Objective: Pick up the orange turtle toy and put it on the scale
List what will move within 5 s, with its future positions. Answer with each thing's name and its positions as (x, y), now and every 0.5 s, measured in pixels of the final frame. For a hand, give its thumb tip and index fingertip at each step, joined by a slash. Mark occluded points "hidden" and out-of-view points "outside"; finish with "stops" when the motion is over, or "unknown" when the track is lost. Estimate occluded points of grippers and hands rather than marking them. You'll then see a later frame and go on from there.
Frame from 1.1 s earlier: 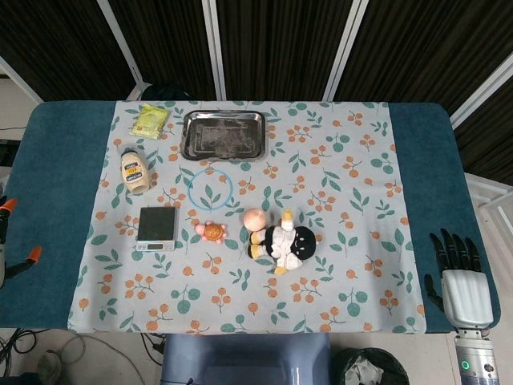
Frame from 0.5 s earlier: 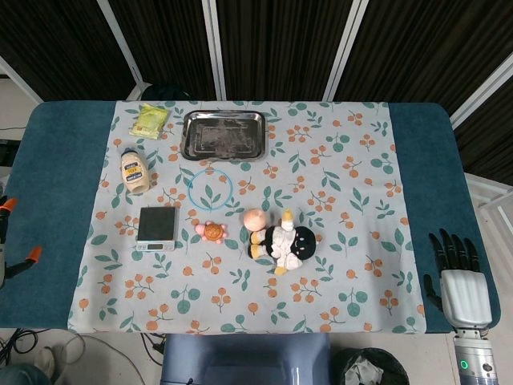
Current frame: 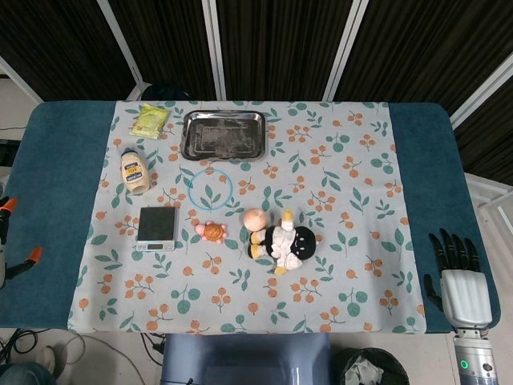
left robot hand: (39, 247)/(15, 199) (61, 249)/(60, 209) (85, 255)/(100, 226) (105, 262)/(123, 238) (113, 265)/(130, 241) (118, 266)/(134, 244) (121, 266)/(137, 245) (122, 266)/(139, 245) stops

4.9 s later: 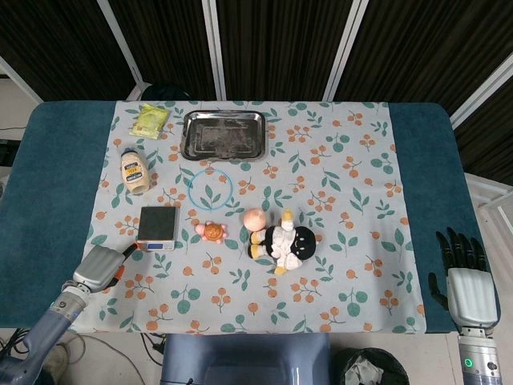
orange turtle toy: (212, 232) (212, 232) (212, 232) (212, 232) (212, 232) (212, 232) (212, 232) hidden hidden hidden (153, 222)
left robot hand: (123, 266)/(141, 245) (124, 265)/(141, 242) (133, 257)/(150, 225) (168, 243)/(190, 196) (195, 241)/(218, 202) (208, 240)/(228, 210) (211, 241)/(231, 215) (213, 240)/(231, 220) (202, 234)/(222, 214) (174, 229)/(194, 205) (155, 231)/(173, 206)

